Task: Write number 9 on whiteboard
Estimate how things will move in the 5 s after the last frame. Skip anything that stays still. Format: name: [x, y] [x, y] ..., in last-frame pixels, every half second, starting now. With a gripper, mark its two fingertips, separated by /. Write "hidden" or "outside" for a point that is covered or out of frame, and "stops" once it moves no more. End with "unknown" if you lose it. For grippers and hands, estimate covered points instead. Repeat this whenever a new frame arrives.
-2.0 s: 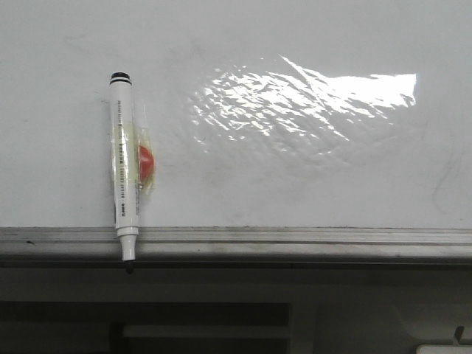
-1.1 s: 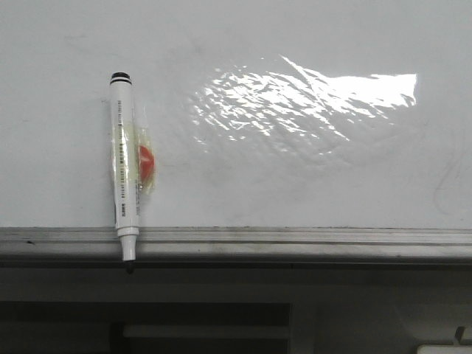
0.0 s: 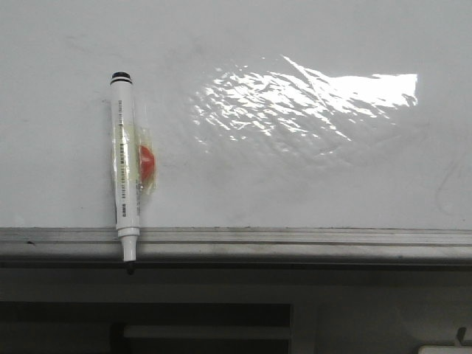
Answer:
white marker with red magnet: [128, 164] [128, 164] [128, 164] [128, 164] [128, 164] [128, 164] [128, 164] [128, 164] [131, 163] [159, 159] [216, 152]
left gripper: outside outside outside outside outside outside [88, 164]/[77, 159] [141, 194]/[128, 184] [156, 199]/[142, 191] [166, 203]/[155, 191] [210, 205]/[194, 182]

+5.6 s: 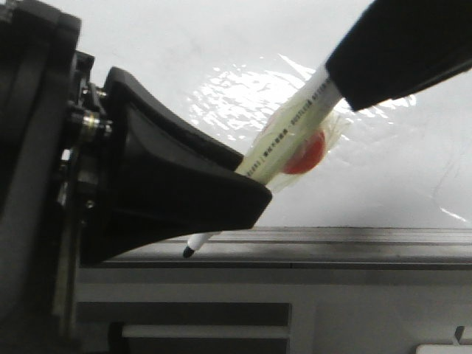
white marker with red magnet: [284, 143] [294, 133] [304, 122] [317, 23] [312, 12] [296, 46] [302, 85] [258, 107] [242, 103] [227, 87] [194, 105]
left gripper: [263, 208]/[240, 170] [223, 146]/[195, 109] [183, 83]/[151, 48] outside outside outside [72, 46]/[44, 33] [225, 147]/[184, 122] [246, 164]/[206, 144] [236, 138]/[203, 125] [208, 147]/[180, 136]
right gripper: [339, 87]/[358, 85] [331, 76]/[352, 76] [322, 64]/[346, 67] [328, 0]/[354, 0] outside [293, 11]/[316, 12] [296, 37]/[323, 41] [252, 33]/[286, 44] [239, 27]/[274, 41] [223, 16]/[277, 41] [225, 28]/[287, 55]

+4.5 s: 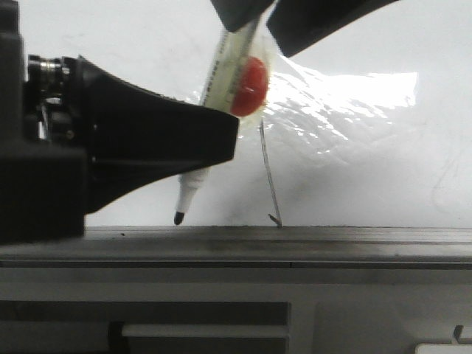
white marker with red magnet: [227, 87] [194, 105] [161, 123] [135, 138] stops
left gripper: [236, 138]/[203, 125] [208, 147]/[180, 136] [180, 156]/[158, 146] [145, 152]/[128, 146] [83, 95]/[69, 102] outside outside outside outside outside outside
right gripper: [223, 16]/[277, 41] [225, 28]/[287, 55] [227, 39]/[298, 68] [229, 48]/[307, 79] outside outside outside outside outside outside outside

